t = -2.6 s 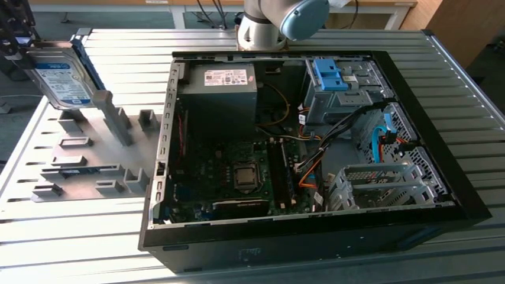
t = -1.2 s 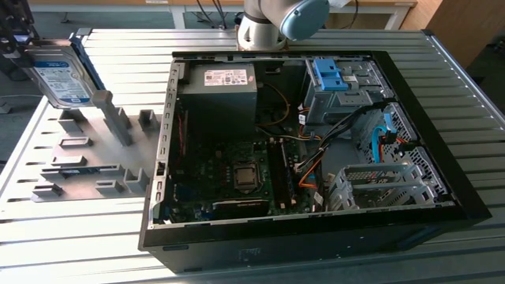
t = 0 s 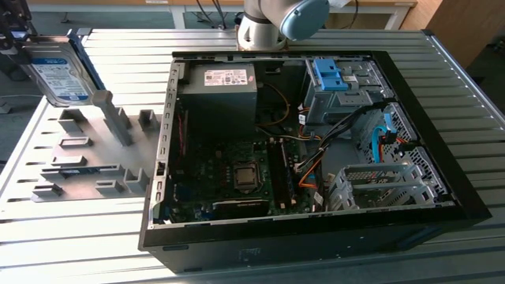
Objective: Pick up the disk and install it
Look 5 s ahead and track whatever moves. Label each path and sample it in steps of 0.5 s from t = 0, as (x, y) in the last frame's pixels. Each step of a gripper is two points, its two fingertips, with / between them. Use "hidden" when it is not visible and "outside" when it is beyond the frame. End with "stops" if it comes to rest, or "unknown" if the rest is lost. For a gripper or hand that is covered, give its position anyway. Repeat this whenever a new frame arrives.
hard disk in blue caddy: (64, 70) (63, 69) (62, 67) (61, 66) (61, 64) (60, 63) (59, 62) (59, 61) (58, 60) stops
gripper: (37, 54)/(30, 64) (35, 52)/(29, 62) (34, 50)/(27, 60) (33, 49)/(26, 59) (32, 47)/(25, 57) (31, 46)/(24, 56) (30, 44)/(23, 54) (29, 43)/(22, 53) (28, 42)/(21, 52) stops

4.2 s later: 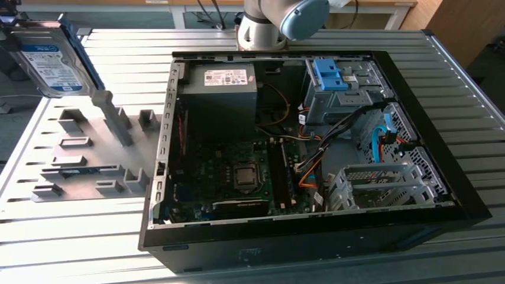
hard disk in blue caddy: (58, 59) (56, 58) (56, 57) (55, 56) (54, 55) (54, 53) (53, 52) (51, 50) (50, 48) (49, 46) (47, 44)
gripper: (28, 41)/(20, 51) (27, 40)/(19, 50) (26, 38)/(18, 49) (25, 37)/(17, 47) (24, 36)/(16, 46) (23, 35)/(16, 45) (22, 33)/(14, 43) (20, 31)/(12, 41) (19, 29)/(11, 39) (17, 27)/(9, 37) (15, 24)/(7, 34)

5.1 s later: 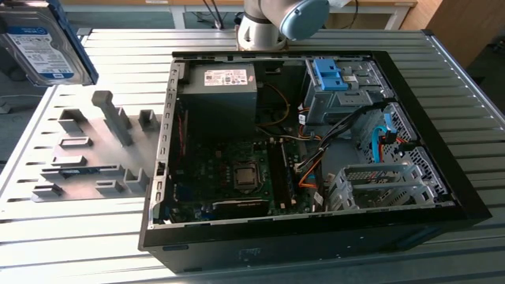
hard disk in blue caddy: (47, 43) (46, 42) (45, 40) (44, 39) (43, 37) (42, 36) (41, 33) (39, 30) (38, 28) (37, 26) (36, 24)
gripper: (15, 24)/(7, 34) (14, 22)/(6, 32) (13, 21)/(5, 31) (12, 19)/(3, 29) (11, 18)/(2, 28) (9, 16)/(1, 25) (7, 12)/outside (5, 9)/outside (4, 8)/outside stops

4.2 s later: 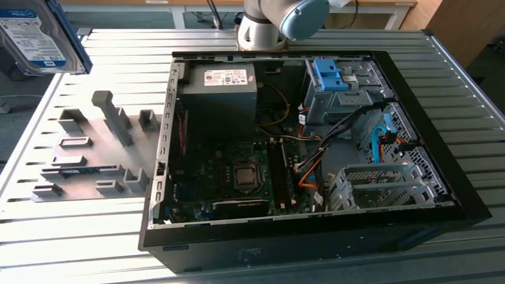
hard disk in blue caddy: (38, 28) (36, 25) (35, 23) (34, 21) (32, 19) (26, 9) (20, 3) (15, 0) stops
gripper: (3, 7)/outside (2, 5)/outside (1, 4)/outside outside outside outside outside outside outside stops

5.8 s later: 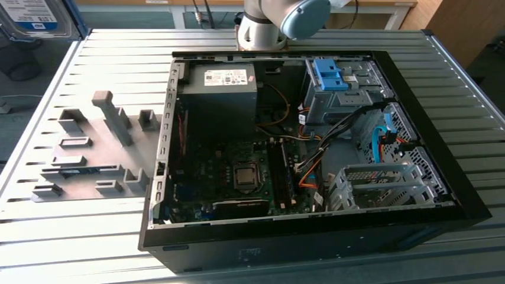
hard disk in blue caddy: (29, 0) (36, 0) (44, 0) (51, 0) (57, 0) (61, 0) (65, 0) (71, 0) (77, 0) (82, 0) (86, 0)

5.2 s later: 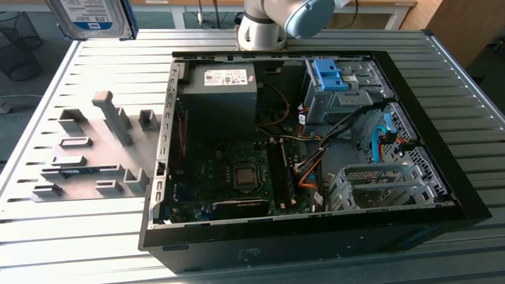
hard disk in blue caddy: (88, 0) (95, 0) (102, 0) (108, 0) (114, 0) (120, 0) (126, 0) (133, 0) (140, 0) (146, 0) (152, 1)

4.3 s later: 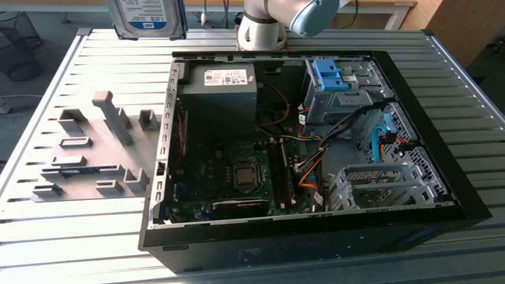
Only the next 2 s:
hard disk in blue caddy: (144, 0) (150, 0) (155, 1) (160, 1) (165, 1)

